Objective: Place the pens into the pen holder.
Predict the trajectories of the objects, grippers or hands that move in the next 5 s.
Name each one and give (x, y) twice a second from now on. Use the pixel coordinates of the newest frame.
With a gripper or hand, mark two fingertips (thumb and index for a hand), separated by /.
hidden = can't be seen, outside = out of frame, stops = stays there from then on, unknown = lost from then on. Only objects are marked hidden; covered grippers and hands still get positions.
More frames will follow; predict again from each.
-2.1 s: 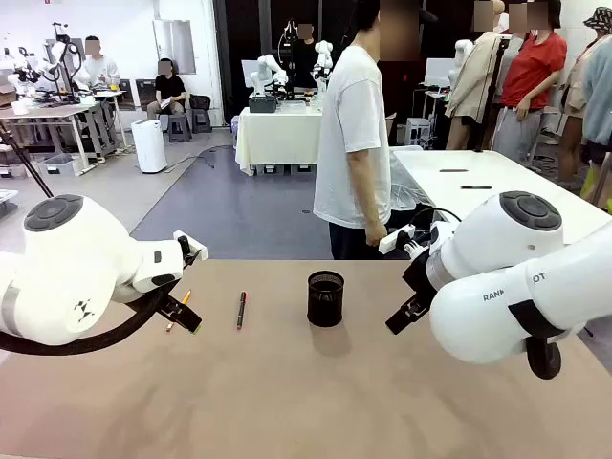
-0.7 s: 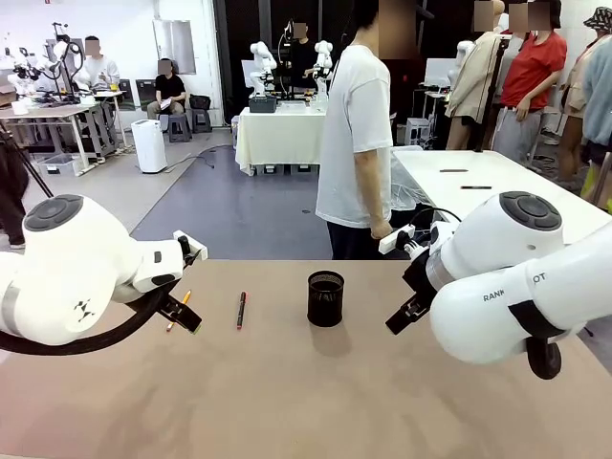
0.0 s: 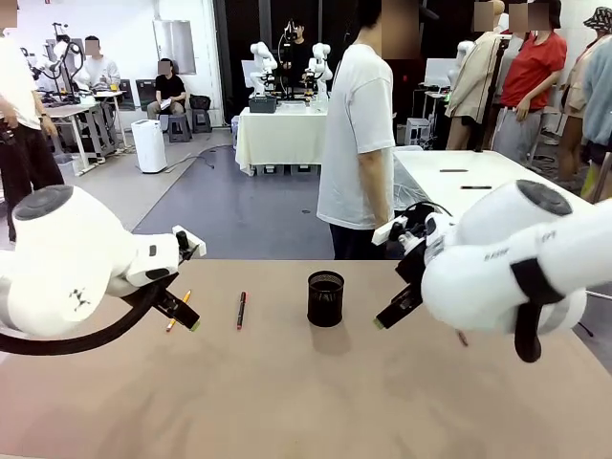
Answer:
hand on the left: (394, 238)/(388, 245) (395, 240)/(389, 247) (394, 237)/(387, 243) (392, 236)/(387, 243) (392, 237)/(386, 244) (394, 239)/(389, 245) (395, 240)/(390, 247) (396, 242)/(391, 248) (398, 241)/(393, 248) (401, 240)/(395, 247) (409, 231)/(403, 238)
robot's left gripper: (195, 326)/(166, 306) (165, 287)/(144, 269) (120, 246)/(104, 233) (104, 224)/(90, 212) (108, 234)/(95, 221) (108, 225)/(93, 212) (110, 229)/(96, 216) (110, 230)/(95, 217) (106, 225)/(91, 212) stops
robot's right gripper: (405, 304)/(377, 328) (451, 270)/(428, 286) (467, 239)/(450, 244) (499, 206)/(484, 209) (520, 166)/(505, 169) (523, 158)/(508, 164) (525, 158)/(510, 164) (521, 161)/(508, 166) (513, 172)/(503, 178) (513, 173)/(503, 180) (483, 179)/(469, 186)

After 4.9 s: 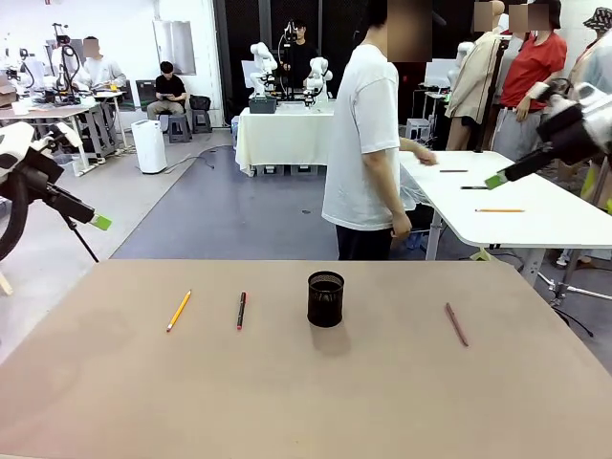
brown pen: (457, 324) (457, 324) (457, 324) (457, 324) (457, 324) (457, 324) (456, 325) (455, 325) (450, 326) (435, 275) (442, 238)
brown pen: (453, 171) (446, 168) (427, 161) (404, 165) (405, 164) (413, 157) hidden hidden (420, 155) hidden (404, 160)
black pen with red ends: (476, 187) (476, 187) hidden hidden hidden hidden hidden (450, 161) (418, 159) hidden (403, 162)
hand on the left: (410, 229)/(404, 237) (408, 231)/(402, 238) (410, 226)/(405, 233) (414, 218)/(407, 226) (423, 194)/(417, 200) (475, 186)/(482, 185) (466, 171)/(468, 175) (457, 156)/(453, 164) (425, 156)/(423, 165) (452, 179)/(455, 186) (493, 209)/(488, 213)
hand on the right: (428, 164)/(437, 163) (446, 164)/(451, 167) (431, 157)/(432, 163) (409, 164)/(406, 171) (408, 163)/(405, 169) (417, 154)/(416, 161) outside outside (424, 153)/(421, 162) outside (409, 158)/(407, 165)
robot's right gripper: (495, 178)/(482, 185) (485, 203)/(465, 213) (470, 268)/(441, 276) (471, 300)/(438, 307) (471, 301)/(438, 307) (472, 317)/(436, 320) (465, 315)/(435, 316) (452, 315)/(440, 315) (446, 314)/(442, 314) (428, 265)/(425, 265) (431, 219)/(430, 219)

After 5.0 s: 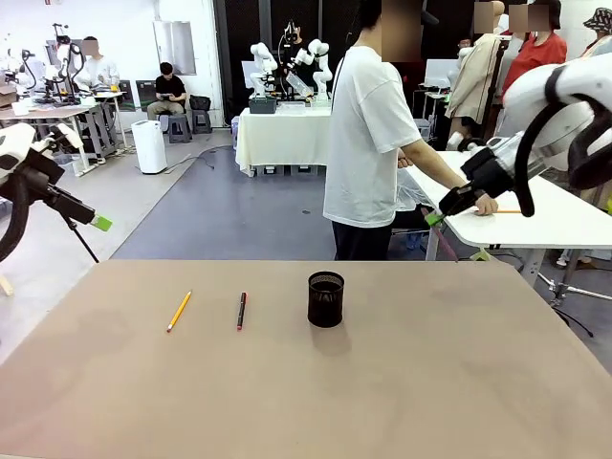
brown pen: (442, 238) (451, 209) (425, 192) (398, 175) (380, 167) (375, 166) (347, 186) (328, 210) (322, 223) (360, 202) (409, 173)
brown pen: (404, 160) (418, 154) hidden hidden hidden hidden (382, 159) (362, 176) (329, 182) (318, 220) (314, 268)
black pen with red ends: (403, 162) (417, 156) hidden hidden hidden hidden (382, 161) (369, 178) hidden hidden (366, 200)
yellow pencil: (499, 211) (435, 167) hidden hidden hidden hidden (381, 160) hidden hidden hidden (365, 201)
hand on the left: (493, 209)/(488, 213) (445, 163)/(441, 173) (436, 166)/(433, 175) (427, 170)/(424, 177) (417, 171)/(413, 178) (405, 170)/(402, 177) (382, 161)/(381, 167) (363, 173)/(363, 182) (328, 175)/(330, 183) (316, 206)/(318, 214) (310, 245)/(312, 253)
hand on the right: (409, 158)/(407, 165) (423, 150)/(421, 158) outside outside outside outside (385, 156)/(384, 164) (374, 175)/(372, 183) (387, 183)/(384, 192) (379, 190)/(372, 200) (364, 199)/(352, 208)
robot's right gripper: (431, 219)/(430, 219) (444, 193)/(444, 193) (441, 193)/(441, 193) (395, 154)/(395, 155) (370, 149)/(370, 151) (372, 151)/(372, 152) (343, 171)/(343, 173) (326, 193)/(326, 195) (317, 209)/(317, 210) (349, 180)/(349, 181) (407, 154)/(407, 155)

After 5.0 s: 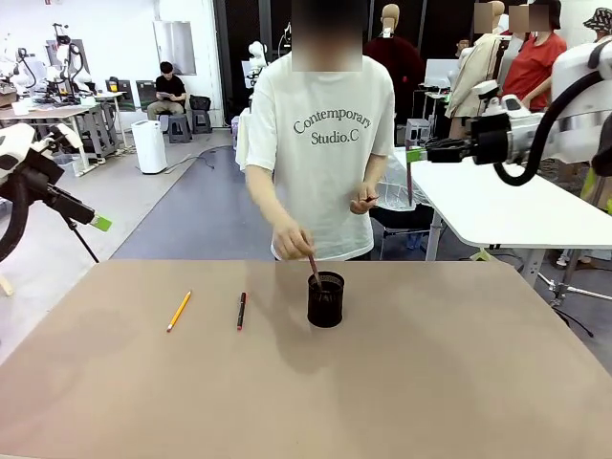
brown pen: (409, 173) (427, 171) stops
brown pen: (314, 268) (320, 290) stops
black pen with red ends: (366, 200) (368, 199) (353, 196) (331, 211) (323, 261) (318, 287) stops
yellow pencil: (365, 201) (367, 201) (361, 197) (372, 203) (375, 205) (368, 206) (346, 207) (321, 246) (314, 277) (314, 282) (314, 282)
hand on the left: (310, 245)/(312, 253) (322, 254)/(322, 264) (343, 184)/(341, 201) (328, 197)/(328, 204) (322, 246)/(321, 254) (334, 210)/(325, 226) (343, 190)/(337, 200) (315, 221)/(313, 230) (306, 232)/(292, 246) (308, 245)/(298, 252) (302, 251)/(295, 256)
hand on the right: (364, 199)/(352, 208) (366, 197)/(353, 206) (361, 192)/(349, 199) (370, 196)/(363, 206) (374, 198)/(368, 209) (369, 199)/(361, 211) (352, 198)/(354, 213) (366, 209)/(370, 222) (388, 217)/(395, 229) (408, 236)/(414, 246) (405, 249)/(409, 257)
robot's right gripper: (407, 154)/(407, 155) (426, 153)/(426, 154) stops

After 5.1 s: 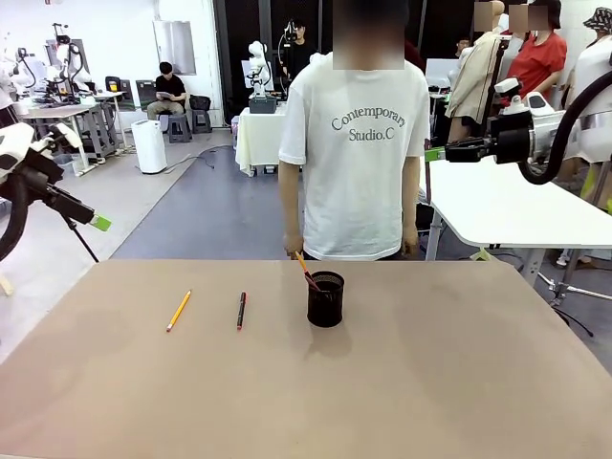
brown pen: (427, 172) (414, 192) (381, 221) (349, 241) (335, 253) (326, 269) (320, 293) stops
robot's right gripper: (425, 154)/(425, 155) (414, 170)/(414, 171) (372, 210)/(373, 211) (343, 223)/(344, 224) (325, 237)/(325, 238) (321, 246)/(321, 247) (322, 244)/(325, 253) (334, 229)/(339, 244) (345, 216)/(348, 232) (379, 188)/(379, 203) (435, 176)/(430, 190)

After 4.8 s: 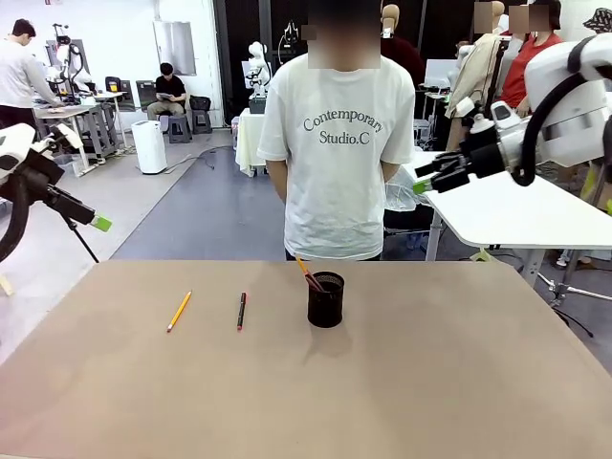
robot's left gripper: (107, 226)/(92, 213) (107, 226)/(91, 213) (107, 226)/(92, 213) (107, 226)/(92, 213) (107, 226)/(92, 213) (113, 220)/(89, 214) (148, 253)/(116, 252) (164, 262)/(133, 262) (188, 258)/(155, 262) (225, 285)/(192, 283) (238, 287)/(207, 283)
robot's right gripper: (417, 173)/(414, 187) (453, 187)/(451, 199) (466, 187)/(467, 198) stops

